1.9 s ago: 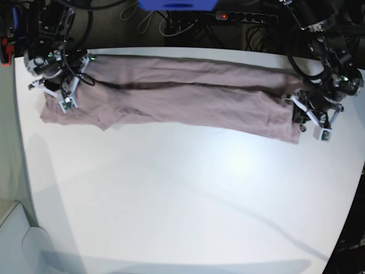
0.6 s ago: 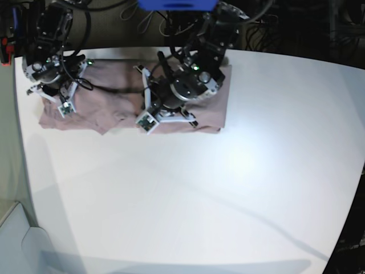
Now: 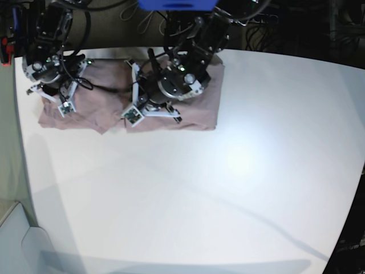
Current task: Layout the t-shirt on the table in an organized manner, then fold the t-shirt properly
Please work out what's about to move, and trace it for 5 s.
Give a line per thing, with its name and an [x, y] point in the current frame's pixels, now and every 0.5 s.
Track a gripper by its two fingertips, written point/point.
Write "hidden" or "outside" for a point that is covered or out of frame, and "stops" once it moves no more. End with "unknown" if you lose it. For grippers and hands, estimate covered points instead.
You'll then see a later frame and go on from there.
mauve t-shirt: [132, 95] [132, 95] [132, 95] [132, 94] [133, 97] [137, 102] [141, 106] [145, 110] [147, 110] [150, 111] [155, 110]
robot's left gripper: [135, 101]/[134, 100] [132, 115]/[121, 101] [160, 117]/[154, 111] [194, 114]/[189, 108] [199, 112]/[193, 108] [223, 120]/[217, 117] [225, 122]/[219, 119] [225, 122]/[220, 119] [226, 122]/[220, 119] [226, 122]/[220, 119] [229, 122]/[224, 119]
robot's right gripper: [76, 86]/[67, 90] [76, 88]/[67, 92] [72, 93]/[63, 96] [71, 94]/[61, 98] [65, 96]/[45, 104] [52, 106]/[31, 110] [68, 124]/[42, 128] [82, 120]/[57, 124] [80, 117]/[57, 121] [83, 113]/[60, 114] [87, 114]/[85, 114]

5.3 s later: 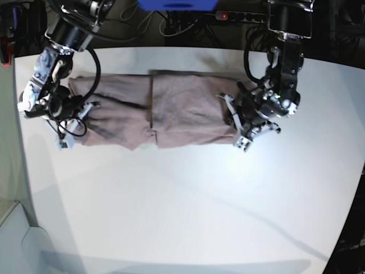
mauve t-shirt: [158, 110] [160, 110] [159, 109] [157, 109] [168, 110] [179, 111] [186, 113] [192, 114] stops
robot's left gripper: [235, 125]/[229, 122] [265, 132]/[258, 130] [265, 117]/[265, 116] [246, 119]/[246, 119] [239, 118]/[239, 118] [237, 118]/[236, 117] [233, 114]/[233, 114] stops
robot's right gripper: [86, 114]/[84, 115] [86, 114]/[84, 114] [86, 115]/[84, 115] [82, 118]/[79, 119] [110, 122]/[108, 123] [164, 134]/[162, 136] [209, 117]/[208, 120] [213, 115]/[211, 118] [215, 121]/[214, 124] [227, 120]/[226, 123] [228, 116]/[224, 124]

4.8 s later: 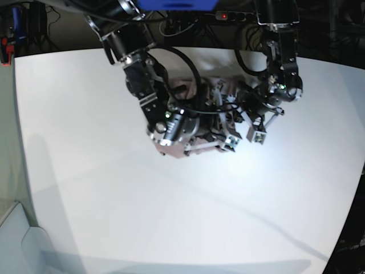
robot's left gripper: [233, 113]/[232, 113] [233, 113]/[232, 113] [233, 113]/[233, 113] [246, 112]/[239, 111] [243, 115]/[232, 114] [256, 129]/[246, 129] [279, 126]/[264, 129] [294, 122]/[276, 122] [294, 118]/[276, 118] [293, 132]/[278, 132] [264, 135]/[246, 129]
robot's right gripper: [227, 118]/[225, 121] [234, 114]/[225, 129] [235, 107]/[222, 130] [203, 120]/[187, 140] [184, 110]/[167, 129] [183, 102]/[166, 121] [183, 103]/[167, 121] [196, 97]/[180, 117] [229, 68]/[221, 87] [202, 80]/[194, 100] [167, 101]/[154, 118]

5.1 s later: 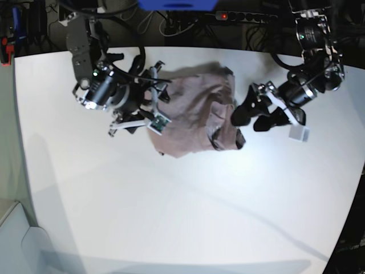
mauve t-shirt: [193, 112] [193, 112] [192, 112] [185, 115] [174, 115] [171, 122] [167, 128] [167, 134] [168, 137] [169, 130] [169, 136]
robot's left gripper: [256, 130]/[236, 123] [248, 123]/[226, 118] [238, 118]/[215, 118] [220, 122]/[197, 124] [205, 121]/[202, 121] [199, 138]/[196, 134] [175, 151]/[175, 146] [161, 152]/[162, 147] [160, 161]/[162, 146] [162, 170]/[165, 154] [174, 206]/[170, 189]
robot's right gripper: [166, 101]/[153, 118] [167, 99]/[154, 116] [167, 99]/[154, 116] [164, 99]/[151, 115] [159, 102]/[145, 119] [105, 120]/[88, 130] [85, 111]/[68, 119] [79, 103]/[61, 111] [81, 103]/[64, 110] [82, 103]/[64, 110] [98, 103]/[81, 111]

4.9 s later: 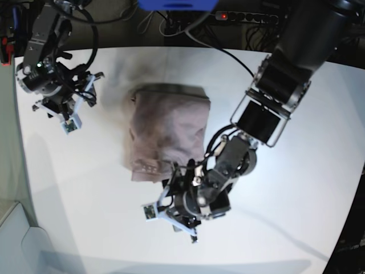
robot's left gripper: [171, 211]/[167, 194] [226, 200]/[221, 194] [262, 145]/[262, 145] [282, 108]/[281, 108] [289, 86]/[289, 86] [291, 83]/[291, 83] [287, 43]/[287, 43] [250, 8]/[250, 8] outside [228, 6]/[228, 6] [234, 14]/[234, 14]
robot's right gripper: [94, 103]/[76, 111] [106, 114]/[90, 122] [114, 135]/[113, 135] [166, 132]/[165, 133] [186, 104]/[185, 104] [182, 101]/[182, 102] [135, 52]/[134, 53] [127, 9]/[127, 9] [127, 1]/[127, 1] [125, 0]/[124, 0] [114, 7]/[113, 8]

